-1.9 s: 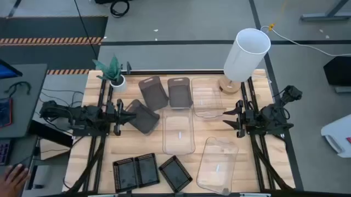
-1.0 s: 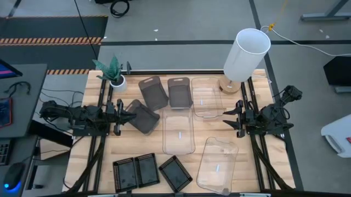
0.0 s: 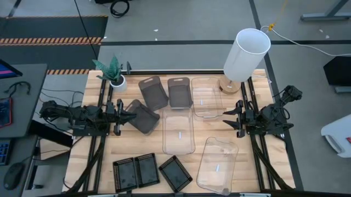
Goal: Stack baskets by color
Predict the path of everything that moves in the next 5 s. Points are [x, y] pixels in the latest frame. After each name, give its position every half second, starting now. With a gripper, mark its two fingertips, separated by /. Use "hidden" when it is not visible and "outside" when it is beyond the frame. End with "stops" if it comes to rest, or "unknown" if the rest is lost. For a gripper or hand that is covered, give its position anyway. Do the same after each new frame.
clear plastic basket: [218, 166] [218, 166] [218, 166] [218, 166] [218, 166] [218, 166] [218, 166] [218, 166] [218, 166] [220, 162] [223, 156]
robot's right gripper: [223, 121]/[223, 114] [232, 107]/[233, 100] [236, 99]/[235, 94] [220, 110]/[220, 105] [213, 118]/[215, 113] [213, 130]/[216, 124] [216, 136]/[219, 127] [217, 143]/[221, 132] [218, 145]/[220, 138] [221, 143]/[222, 140] [222, 136]/[222, 135]

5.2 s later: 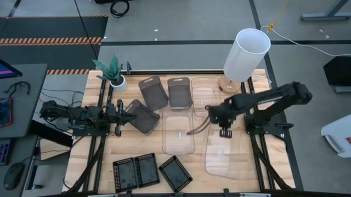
clear plastic basket: [224, 153] [217, 119] [211, 91] [215, 90] [213, 99] [213, 105] stops
clear plastic basket: [207, 97] [207, 97] [207, 97] [208, 98] [211, 102] [212, 108] stops
robot's right gripper: [221, 128]/[221, 128] [213, 95]/[213, 95] [208, 66]/[208, 66] [210, 70]/[210, 70] [205, 80]/[205, 80] [206, 89]/[205, 87] [201, 88]/[200, 81] [183, 102]/[182, 95] [174, 110]/[173, 103] [173, 114]/[172, 107] [177, 115]/[177, 110]

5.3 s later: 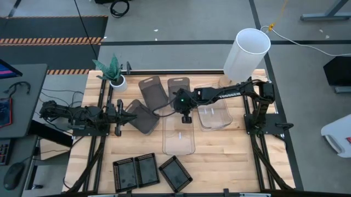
clear plastic basket: [213, 107] [213, 107] [213, 107] [213, 107] [213, 107] [214, 114] [215, 119] stops
clear plastic basket: [212, 109] [212, 109] [212, 109] [212, 109] [213, 109] [213, 116] [214, 121] stops
clear plastic basket: [179, 132] [176, 127] [179, 118] [197, 105] [212, 102] [215, 112] [215, 118] stops
robot's right gripper: [178, 113]/[178, 112] [175, 106]/[175, 105] [177, 95]/[177, 95] [196, 73]/[196, 73] [213, 77]/[213, 77] [211, 92]/[211, 92] [208, 98]/[208, 95] [207, 95]/[207, 90] [211, 90]/[212, 85] [215, 99]/[216, 94] [216, 107]/[216, 103]

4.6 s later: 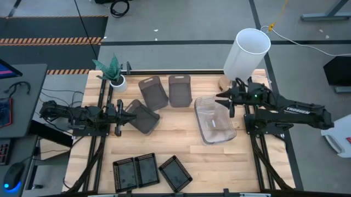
robot's left gripper: [136, 116]/[136, 117] [136, 116]/[136, 117] [136, 116]/[136, 117] [136, 116]/[136, 117] [136, 116]/[136, 117] [136, 116]/[136, 117] [135, 124]/[135, 124] [127, 146]/[127, 146] [122, 160]/[122, 161] [122, 160]/[124, 165] [124, 156]/[125, 163]
robot's right gripper: [215, 101]/[216, 96] [218, 108]/[217, 103] [220, 110]/[220, 107] [220, 116]/[220, 114] stops

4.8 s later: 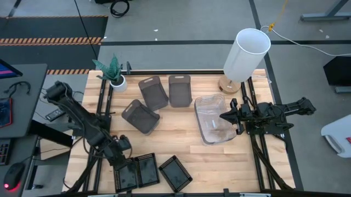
black perforated basket: [125, 175] [124, 174] [123, 173] [120, 173] [130, 168] [139, 165] [143, 167] [145, 169] [146, 171] stops
robot's left gripper: [123, 156]/[124, 162] [123, 157]/[125, 163] [121, 162]/[121, 162] [116, 166]/[116, 166] [128, 157]/[128, 157] [137, 149]/[137, 149] [140, 153]/[140, 153] [142, 154]/[142, 154] [145, 156]/[145, 156] [145, 158]/[145, 158] [146, 159]/[146, 160]

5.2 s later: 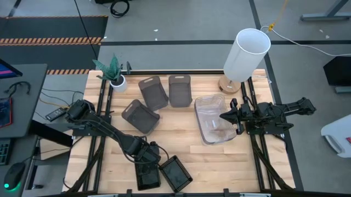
black perforated basket: [175, 174] [175, 174] [175, 174] [175, 174] [175, 174] [175, 174] [175, 174] [170, 171] [165, 168] [158, 167] [149, 172]
robot's left gripper: [146, 159]/[146, 160] [144, 155]/[145, 161] [143, 153]/[144, 158] [155, 154]/[156, 158] [164, 159]/[166, 163] [169, 157]/[171, 163] [166, 155]/[169, 163] [167, 158]/[169, 162] [170, 156]/[170, 156] [155, 151]/[155, 152] [148, 157]/[148, 157]

